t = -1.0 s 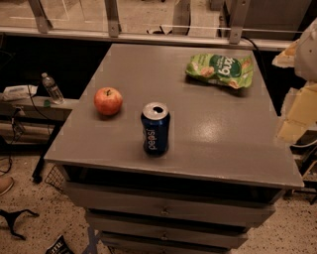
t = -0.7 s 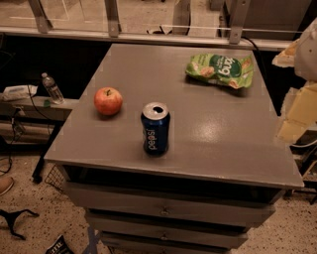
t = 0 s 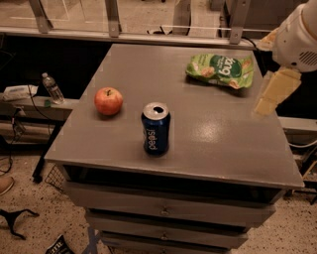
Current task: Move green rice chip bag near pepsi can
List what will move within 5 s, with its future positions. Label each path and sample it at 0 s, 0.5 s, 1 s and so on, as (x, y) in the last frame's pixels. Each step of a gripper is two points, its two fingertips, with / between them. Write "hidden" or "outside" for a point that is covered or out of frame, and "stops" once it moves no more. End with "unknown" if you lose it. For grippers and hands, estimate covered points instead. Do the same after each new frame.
robot gripper: (257, 117)/(252, 48) (238, 107)/(242, 42) (237, 106)/(241, 41) (228, 95)/(235, 35) (218, 86)/(225, 33) (208, 88)/(216, 39) (200, 88)/(209, 44) (196, 82)/(202, 51) (193, 75)/(197, 60) (194, 69)/(197, 61) (200, 56)/(202, 49)

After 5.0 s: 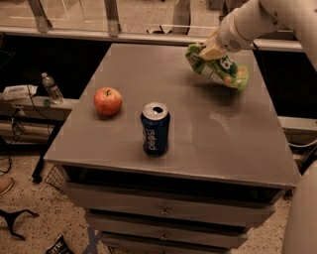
green rice chip bag: (216, 67) (221, 75) (226, 93) (227, 95) (229, 105) (229, 114) (228, 120) (227, 126) (224, 129) (221, 130) (220, 130)
robot gripper: (200, 56)/(202, 49) (208, 62)/(209, 54) (215, 76)/(216, 69) (216, 79)/(217, 72) (214, 90)/(214, 84) (212, 102)/(210, 96) (210, 114)/(207, 107) (206, 122)/(204, 115) (202, 126)/(199, 119) (199, 126)/(196, 119) (197, 126)/(194, 120)

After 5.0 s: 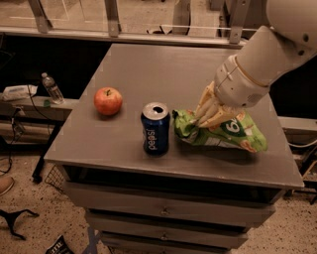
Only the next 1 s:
robot gripper: (197, 126)/(194, 120) (203, 134)/(192, 111) (220, 156)/(186, 87)

